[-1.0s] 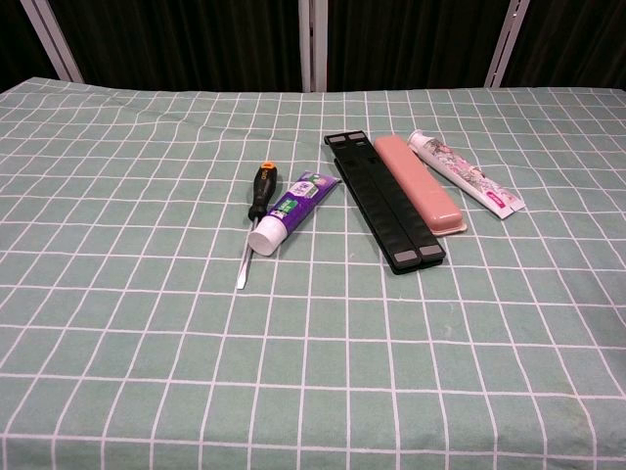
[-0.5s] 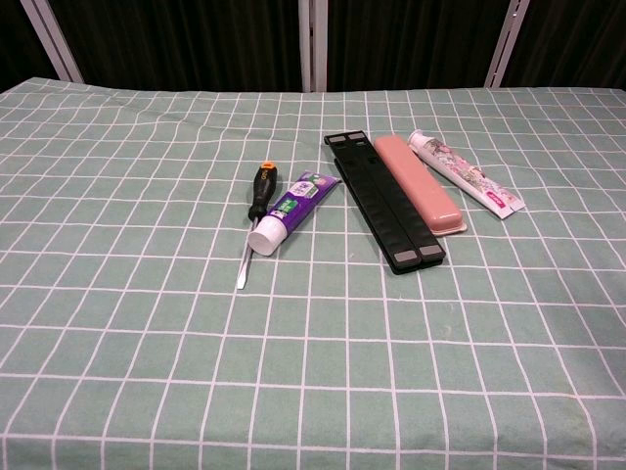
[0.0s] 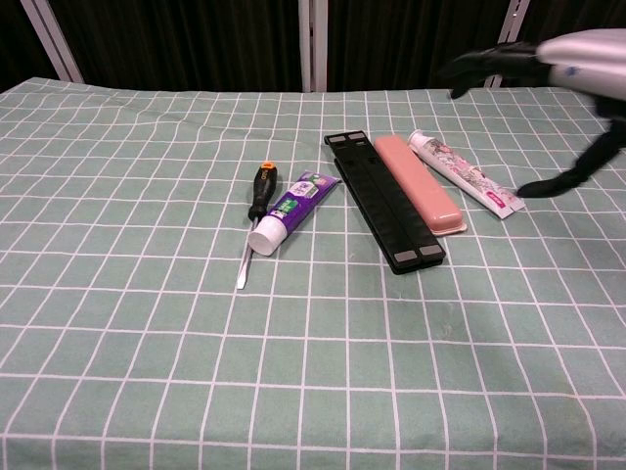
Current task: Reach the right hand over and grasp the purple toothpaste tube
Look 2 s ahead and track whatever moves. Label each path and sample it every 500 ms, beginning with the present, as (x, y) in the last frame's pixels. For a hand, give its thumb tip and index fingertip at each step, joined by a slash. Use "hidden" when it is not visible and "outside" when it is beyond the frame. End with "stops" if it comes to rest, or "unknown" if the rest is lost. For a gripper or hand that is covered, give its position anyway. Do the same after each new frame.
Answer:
purple toothpaste tube: (292, 211) (292, 211) (293, 211) (295, 209) (295, 187)
black-handled screwdriver: (258, 213) (258, 213) (260, 216) (267, 218) (271, 218)
five-fingered robot hand: (519, 192)/(440, 75) (309, 219)/(236, 162) (305, 245)/(250, 211) (307, 240)/(263, 211) (295, 215)/(263, 195)

